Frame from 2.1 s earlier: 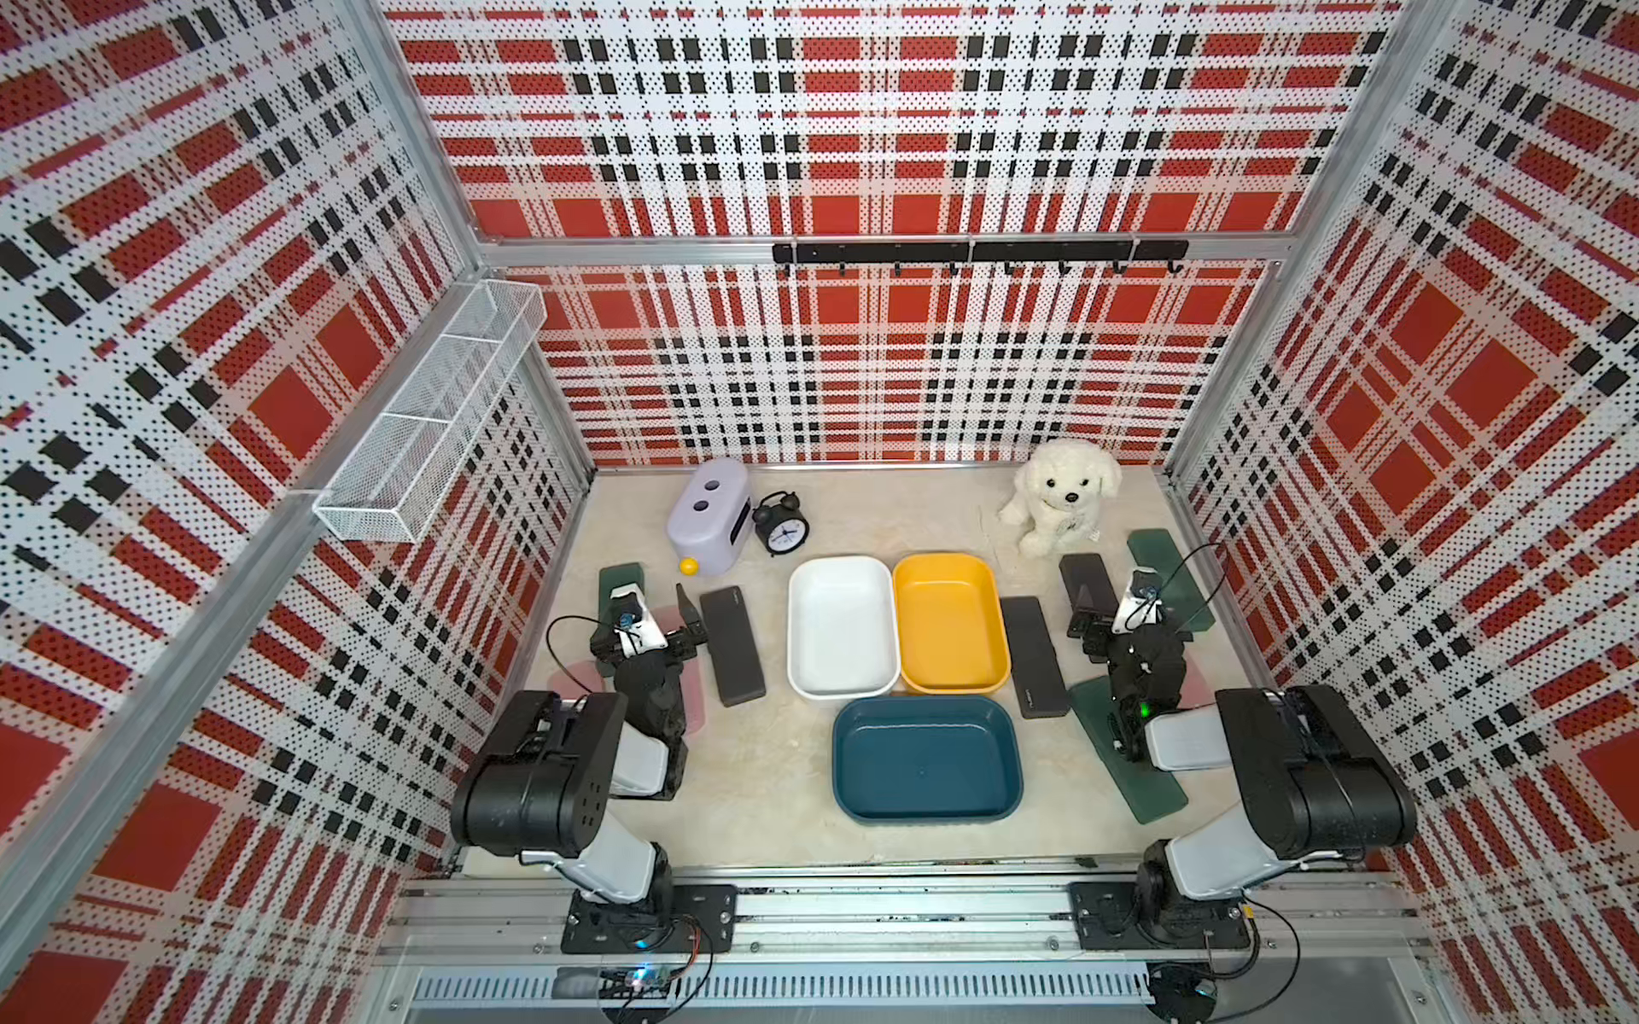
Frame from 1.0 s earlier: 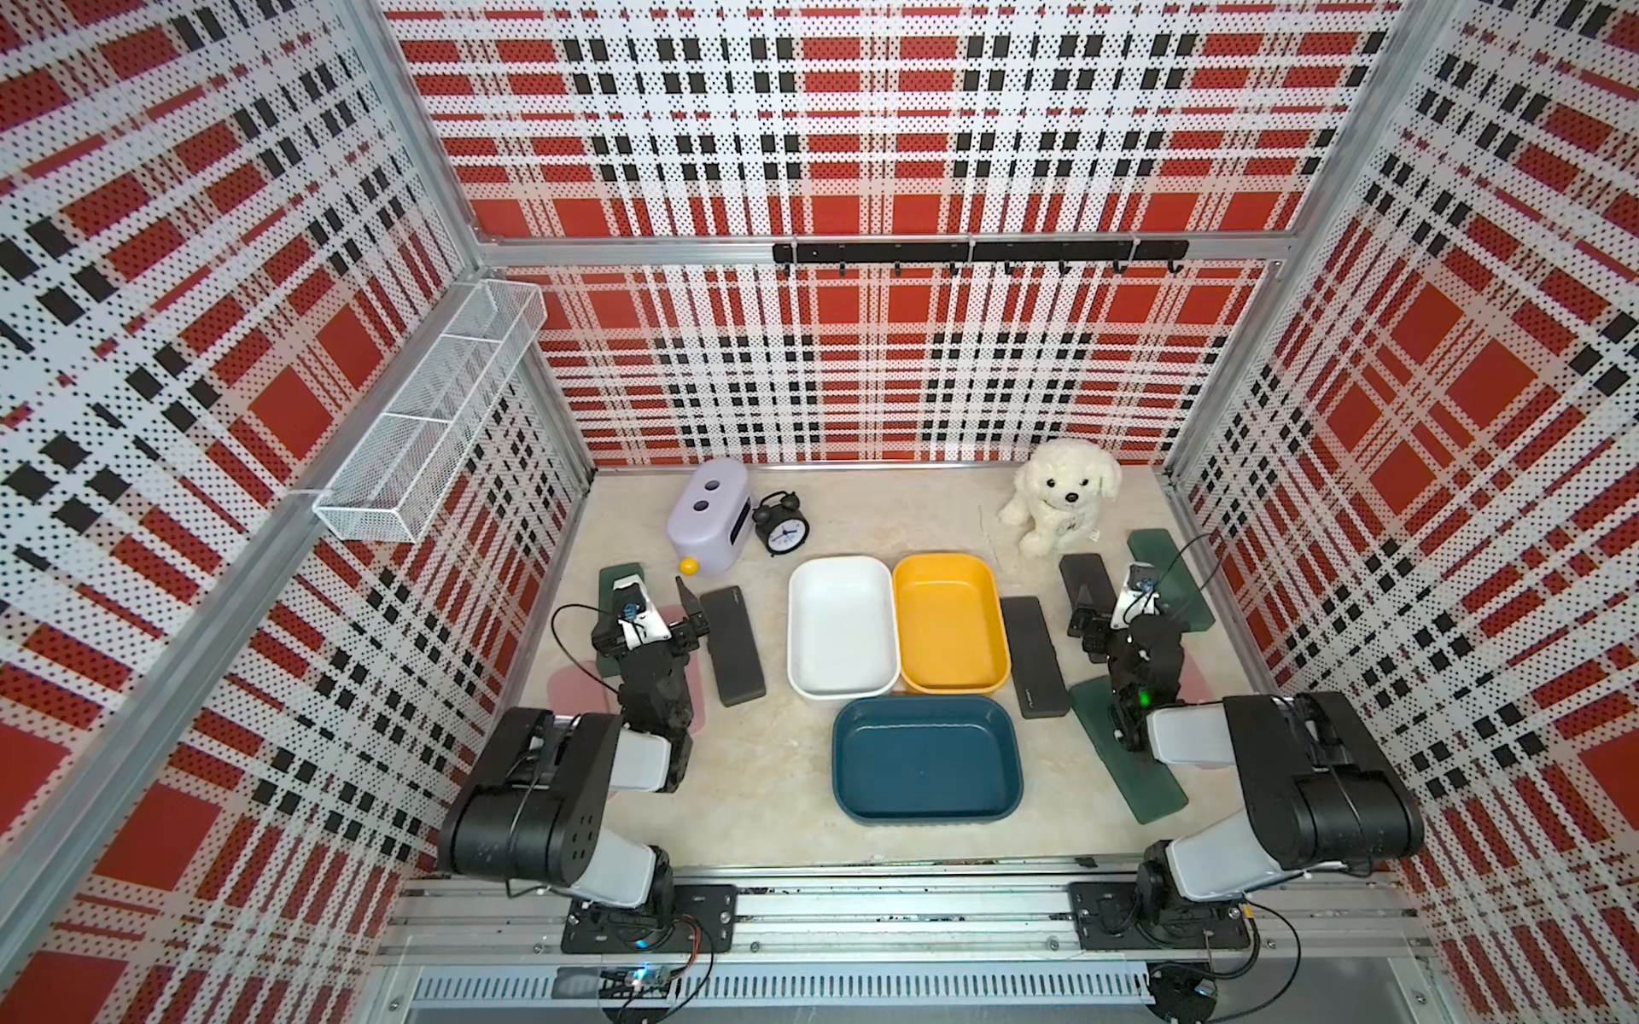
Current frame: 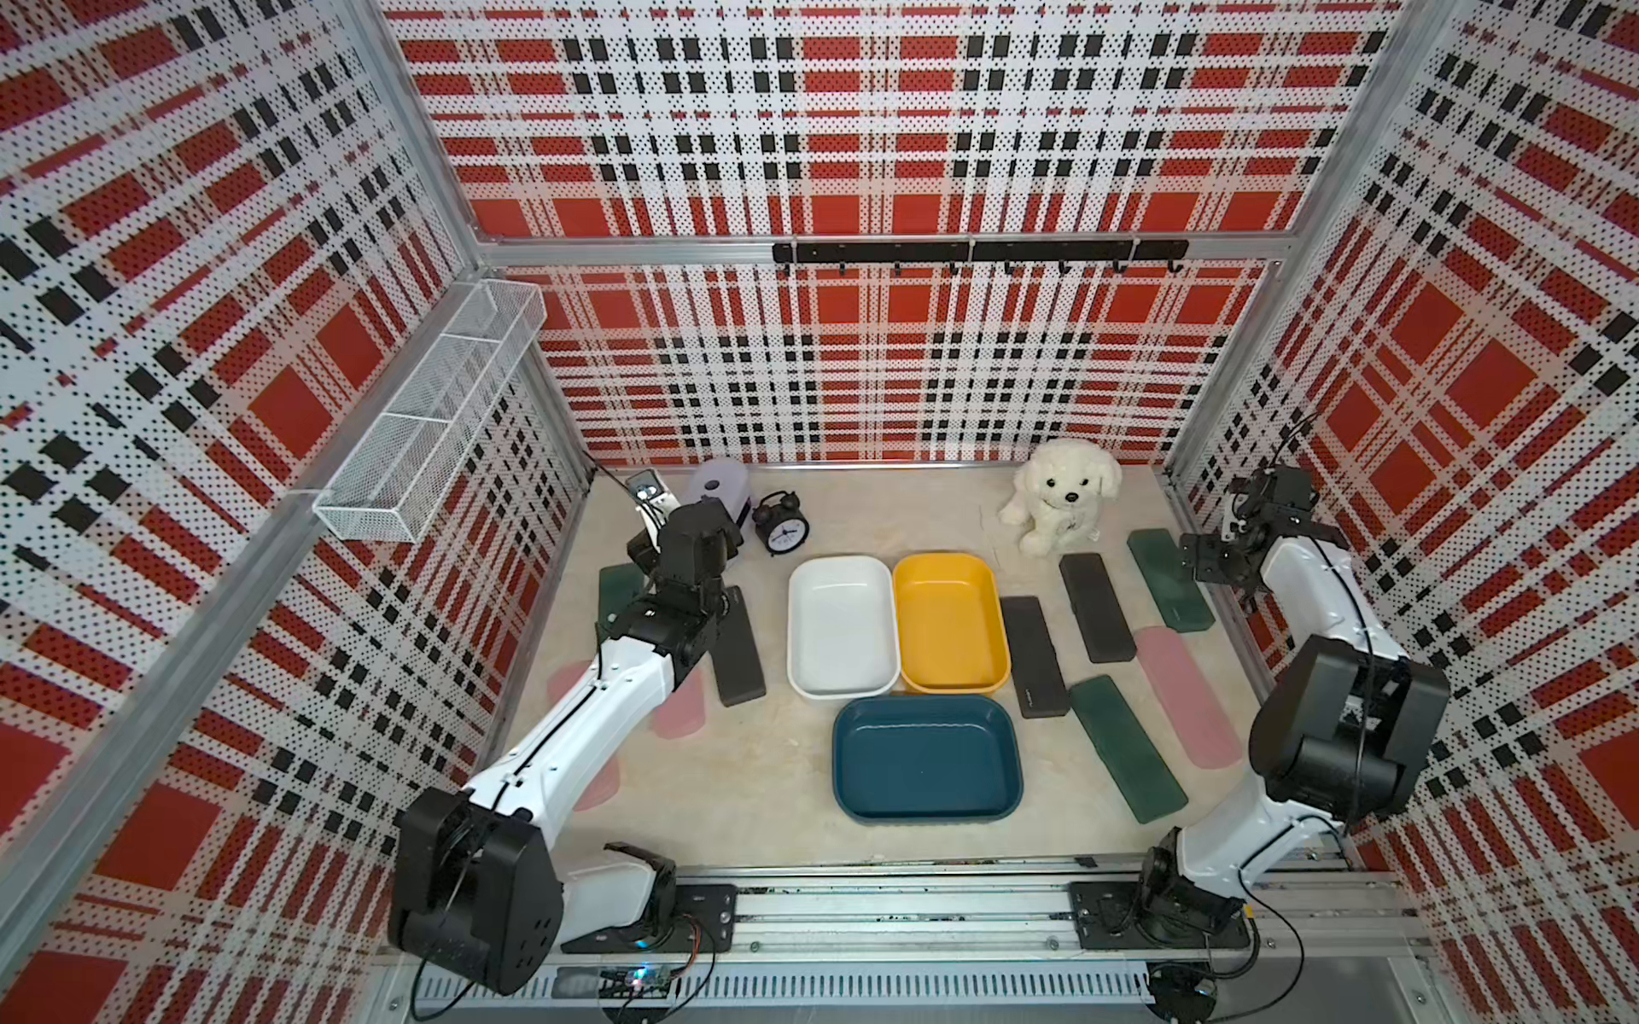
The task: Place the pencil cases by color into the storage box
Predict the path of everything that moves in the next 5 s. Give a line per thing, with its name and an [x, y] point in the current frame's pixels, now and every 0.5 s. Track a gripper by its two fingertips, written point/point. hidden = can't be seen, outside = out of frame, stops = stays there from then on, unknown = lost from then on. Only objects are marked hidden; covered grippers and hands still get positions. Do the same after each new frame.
green pencil case: [1170, 579] [1170, 579] [1170, 579] [1169, 579] [1165, 580] [1165, 581] [1165, 573] [1101, 579] [1019, 600] [975, 599] [966, 616]
left gripper: [651, 525]/[717, 504] [663, 553]/[738, 550] [665, 553]/[741, 550] [667, 554]/[743, 551] [666, 558]/[741, 556] [662, 560]/[739, 560] [665, 550]/[742, 559] stops
right gripper: [1183, 545]/[1247, 550] [1160, 543]/[1222, 545] [1148, 555]/[1209, 553] [1141, 565]/[1198, 560] [1145, 570]/[1193, 565] [1143, 572]/[1193, 568] [1138, 569]/[1193, 568] [1071, 585]/[1129, 582] [991, 605]/[1047, 603] [947, 603]/[1003, 600] [936, 614]/[994, 612]

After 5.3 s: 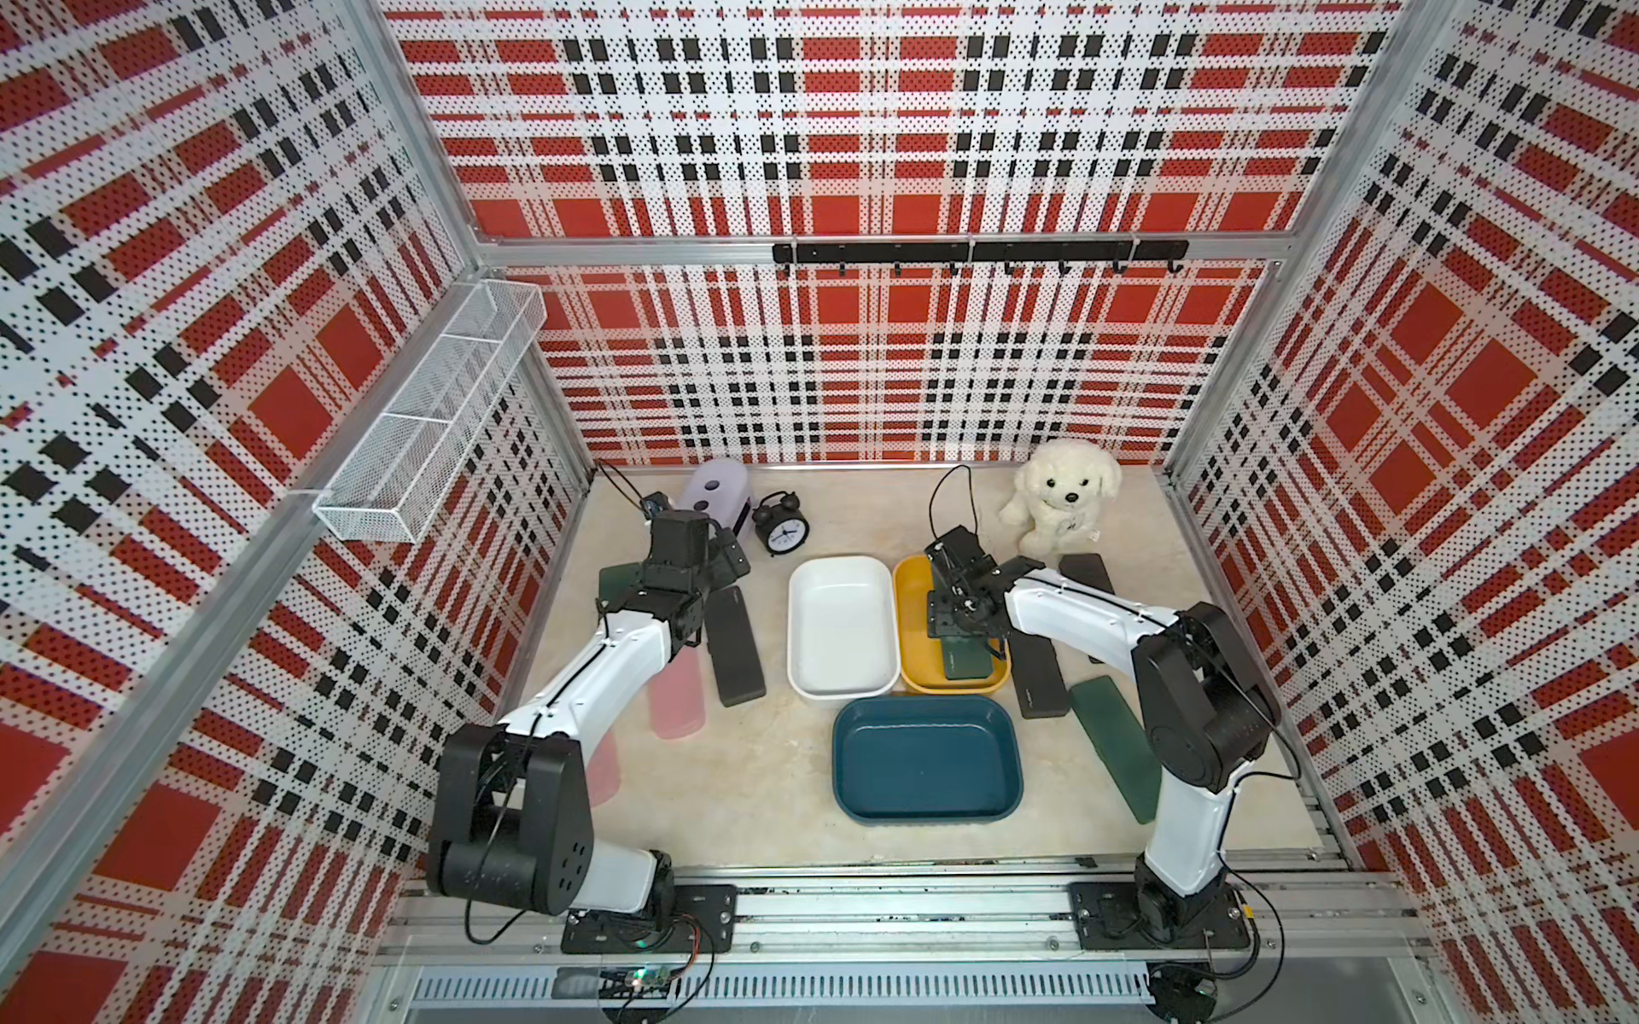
left gripper: [673, 550]/[748, 563] [673, 550]/[748, 563] [681, 556]/[755, 566] [684, 558]/[758, 568] [676, 566]/[750, 579] [620, 589]/[691, 594] [571, 666]/[636, 647] [583, 693]/[647, 666] [622, 707]/[698, 666] stops
right gripper: [930, 622]/[988, 620] [925, 630]/[986, 627] [917, 627]/[994, 625] [912, 627]/[994, 625] [914, 614]/[994, 612] [917, 591]/[991, 586] [906, 604]/[978, 588] [900, 611]/[972, 591] stops

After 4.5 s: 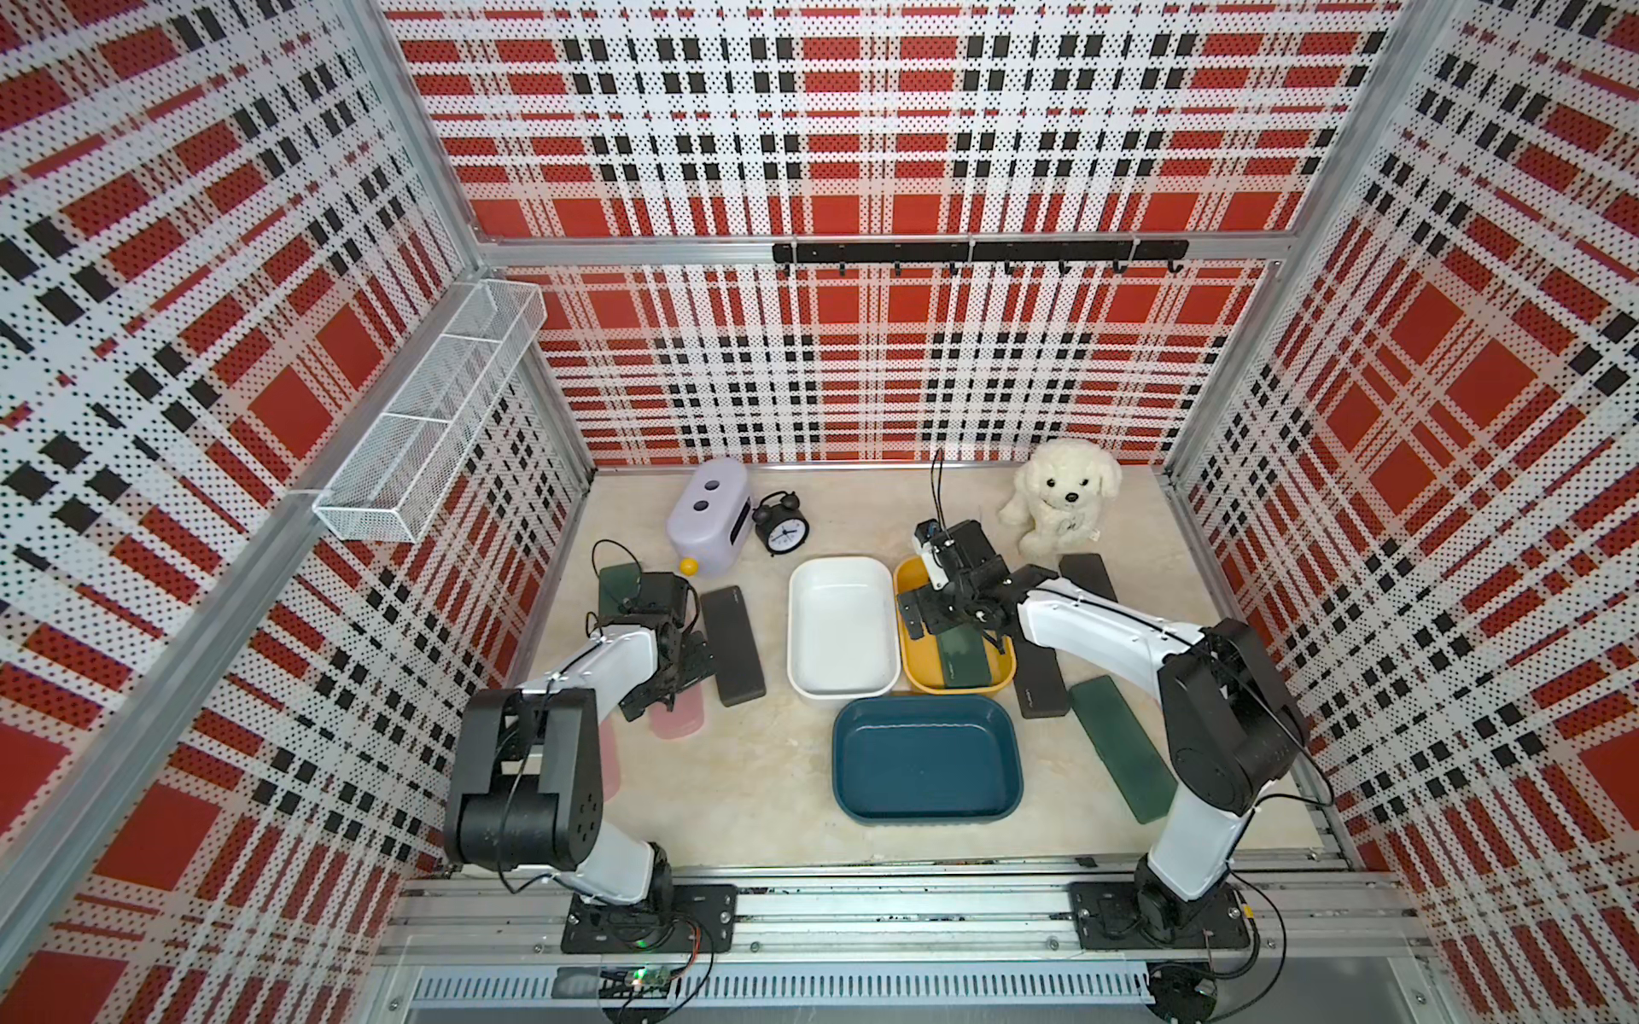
pink pencil case: [673, 671] [673, 671] [676, 664] [695, 665] [705, 645] [770, 615] [858, 609] [929, 683] [939, 731] [933, 745] [931, 756]
left gripper: [627, 712]/[709, 671] [627, 709]/[709, 671] [642, 694]/[707, 666] [660, 693]/[725, 670] [671, 663]/[734, 648] [740, 629]/[800, 629] [830, 632]/[881, 652] [900, 672]/[930, 723] [909, 715]/[916, 782] [904, 724]/[908, 793] [903, 732]/[905, 803]
right gripper: [901, 617]/[973, 596] [901, 617]/[973, 596] [904, 615]/[975, 596] [904, 614]/[976, 596] [908, 612]/[980, 596] [933, 604]/[1007, 598] [1006, 604]/[1080, 605] [1037, 604]/[1111, 610] [1050, 605]/[1122, 612] stops

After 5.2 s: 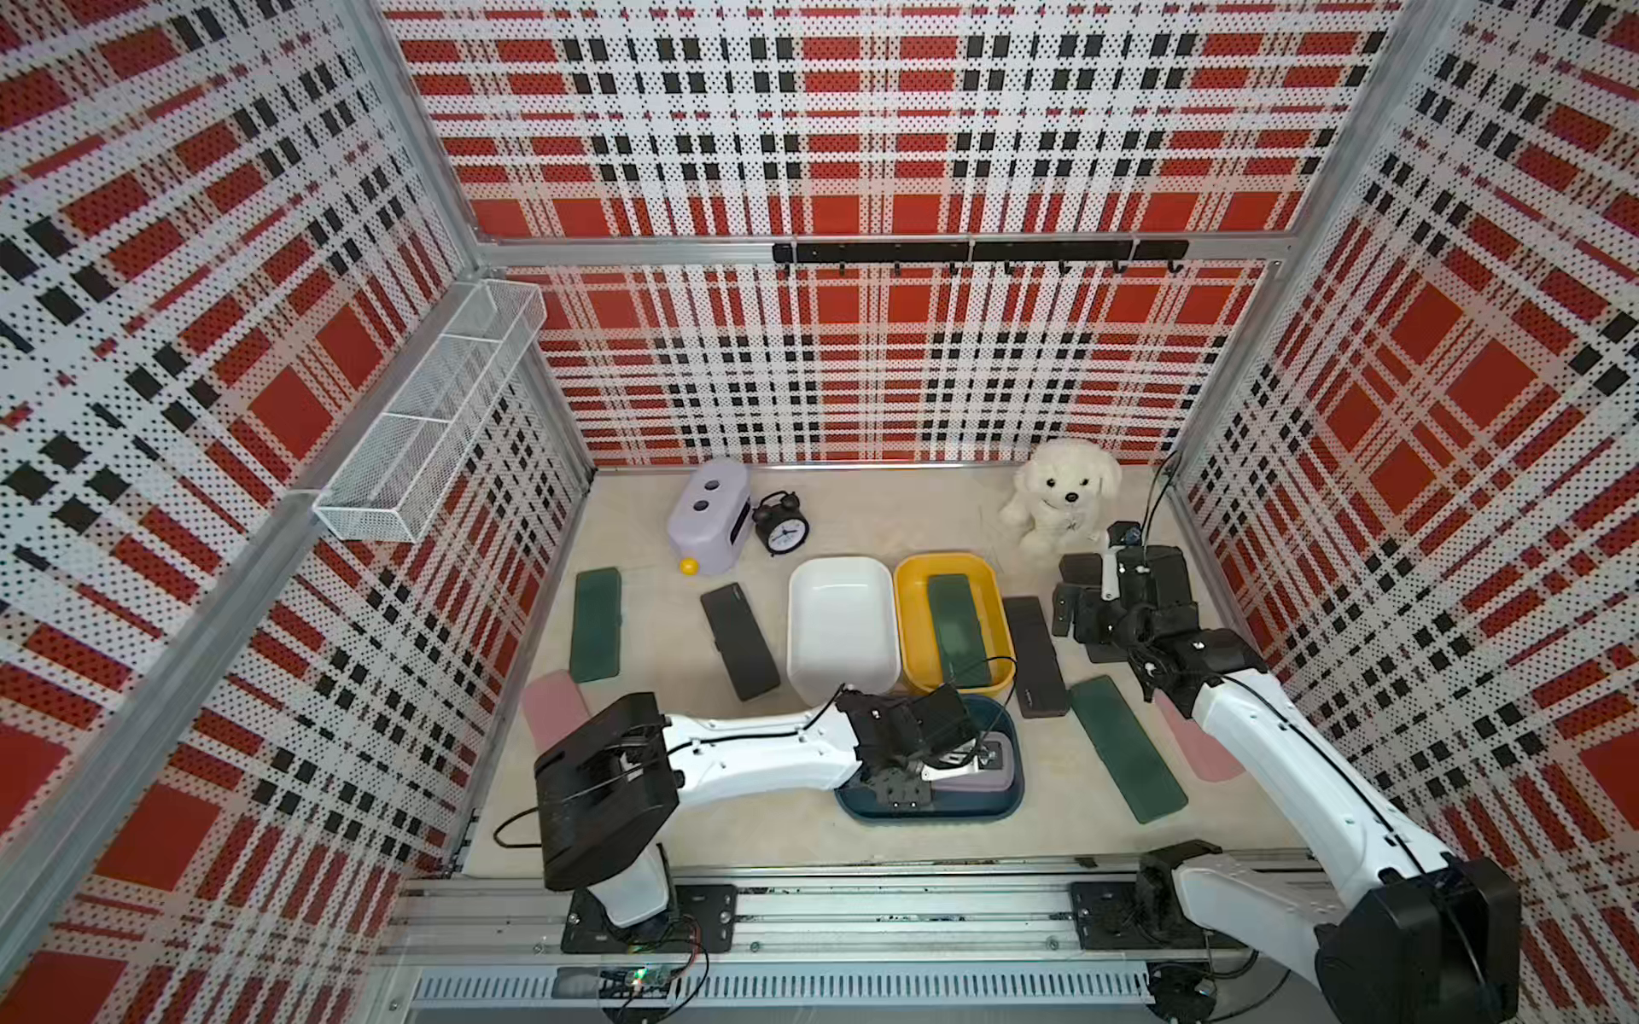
left gripper: [904, 735]/[907, 806] [909, 740]/[912, 812] [909, 740]/[914, 814] [909, 727]/[914, 817] [901, 714]/[907, 801] [899, 714]/[904, 799] [888, 685]/[913, 775] [877, 654]/[922, 750] [832, 597]/[894, 653] [767, 531]/[836, 533] [747, 503]/[815, 500]
right gripper: [1053, 609]/[1127, 617] [1053, 612]/[1127, 620] [1053, 612]/[1127, 620] [1053, 612]/[1127, 620] [1053, 614]/[1127, 620] [1053, 614]/[1127, 620] [1063, 614]/[1136, 620] [1074, 614]/[1146, 620] [1104, 607]/[1175, 615] [1133, 633]/[1202, 626] [1135, 676]/[1205, 649]

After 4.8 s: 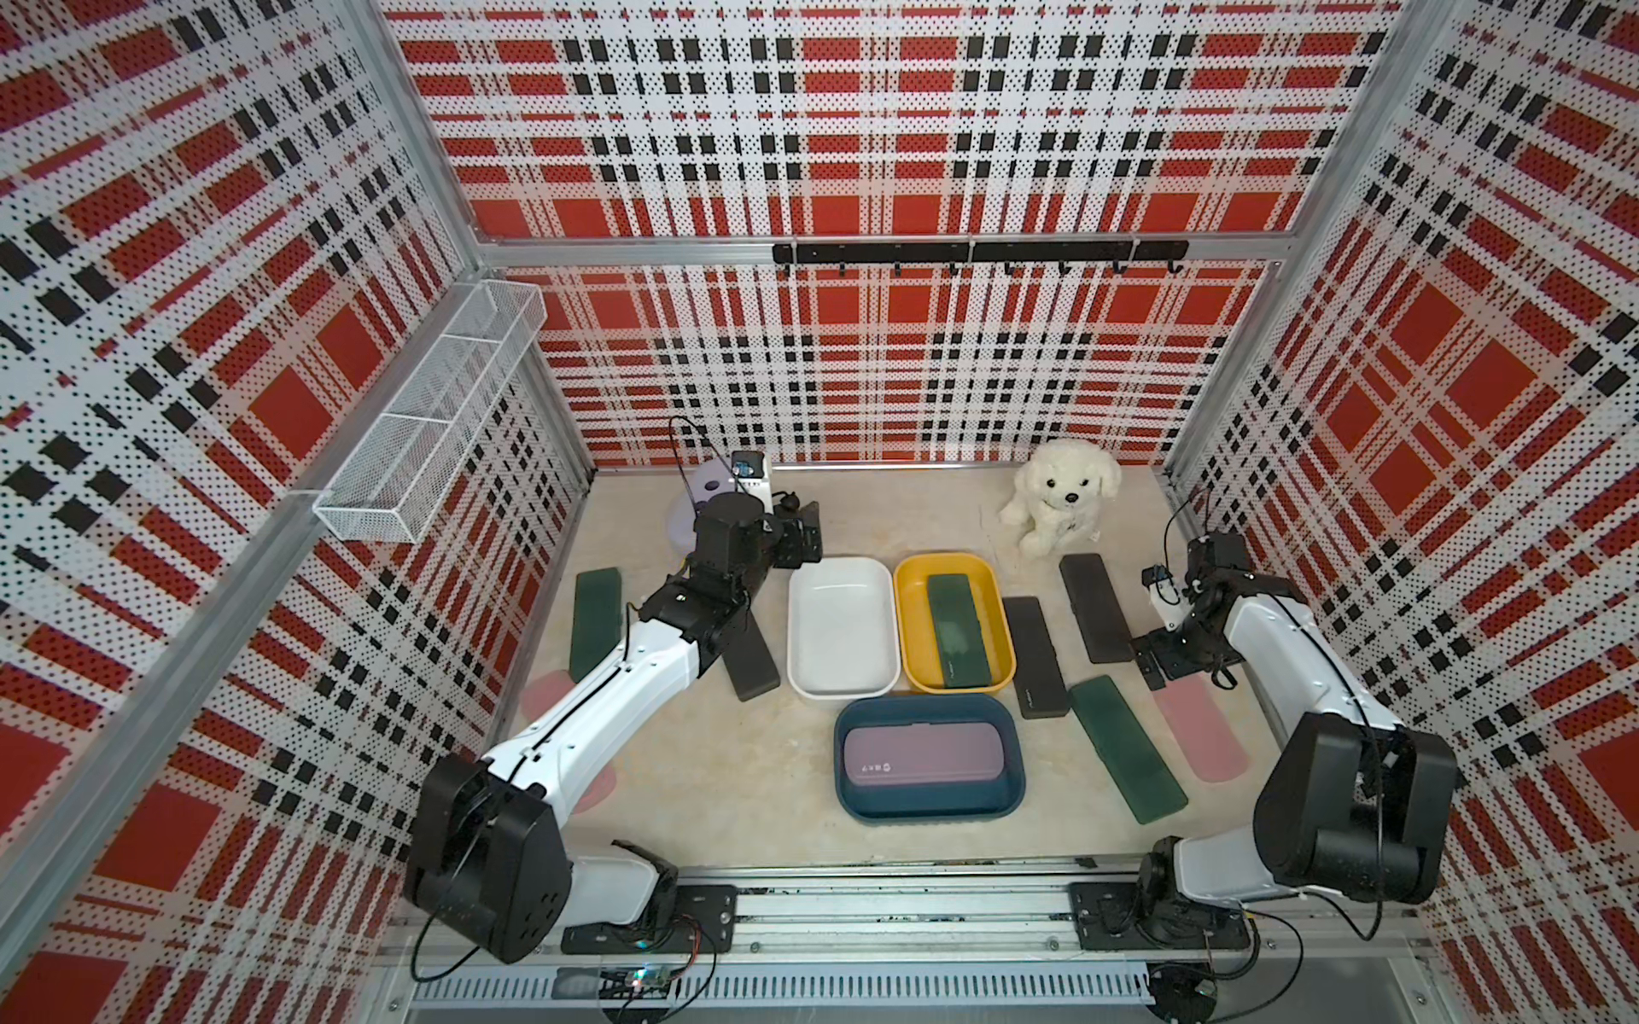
pink pencil case: [1191, 707] [1191, 707] [1191, 707] [1191, 706] [1192, 705] [1194, 703] [1196, 701] [1196, 701] [1193, 704] [1206, 707] [1206, 666]
left gripper: [745, 507]/[814, 504] [750, 497]/[817, 494] [755, 494]/[822, 494] [765, 489]/[829, 490] [773, 487]/[838, 492] [780, 487]/[846, 495] [786, 488]/[852, 495] [796, 481]/[860, 489] [802, 489]/[868, 499] [802, 492]/[868, 502] [789, 494]/[855, 502]
right gripper: [1135, 671]/[1204, 645] [1137, 684]/[1206, 655] [1137, 684]/[1206, 655] [1137, 683]/[1206, 655] [1139, 682]/[1206, 655] [1141, 680]/[1206, 655] [1144, 678]/[1206, 655] [1142, 673]/[1206, 653] [1147, 673]/[1206, 653] [1158, 673]/[1214, 653] [1155, 643]/[1211, 620]

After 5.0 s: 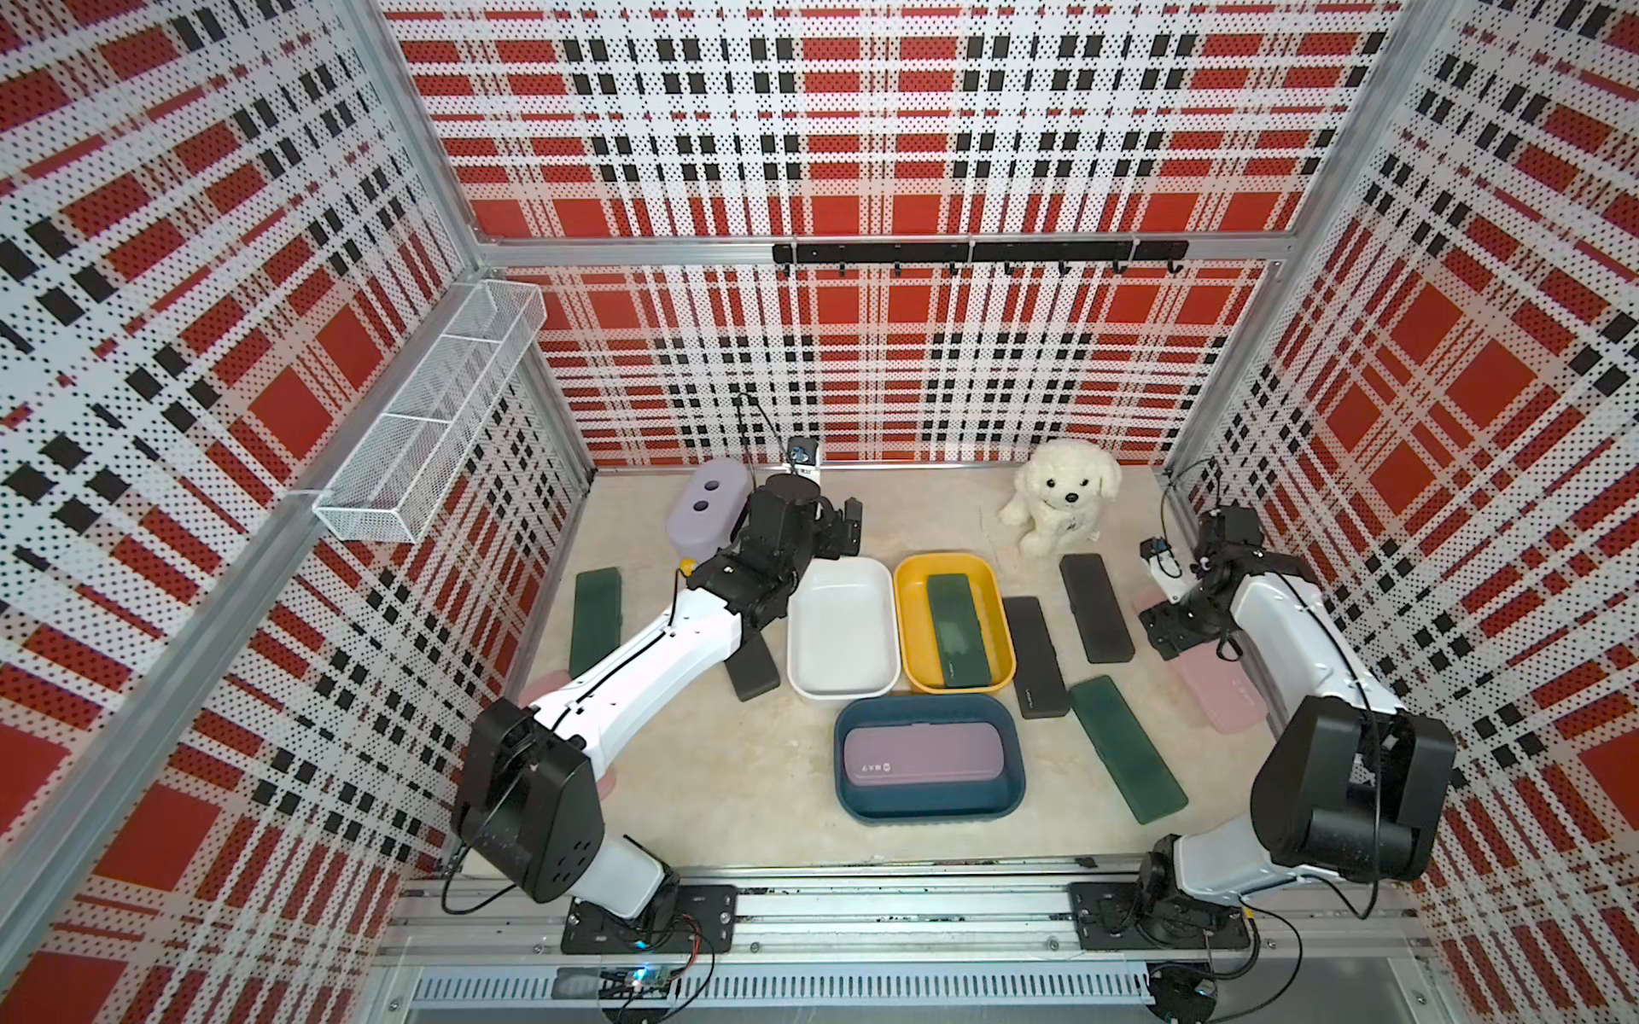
pink pencil case: [1206, 666] [1082, 638] [990, 665] [946, 708] [933, 736] [930, 754] stops
left gripper: [789, 494]/[855, 502] [759, 505]/[825, 504] [728, 507]/[797, 500] [698, 511]/[765, 503] [686, 513]/[754, 504] [682, 514]/[751, 504] [681, 515]/[750, 505] [679, 519]/[750, 509] [674, 529]/[749, 521] [662, 554]/[741, 551] [646, 587]/[721, 583]
right gripper: [1155, 643]/[1211, 620] [1050, 651]/[1083, 605] [980, 686]/[992, 634] [937, 737]/[941, 681] [919, 767]/[922, 707] [911, 787]/[913, 726] [906, 794]/[909, 728] [902, 796]/[907, 721] [901, 786]/[907, 710] [899, 772]/[906, 696] [886, 739]/[902, 669]

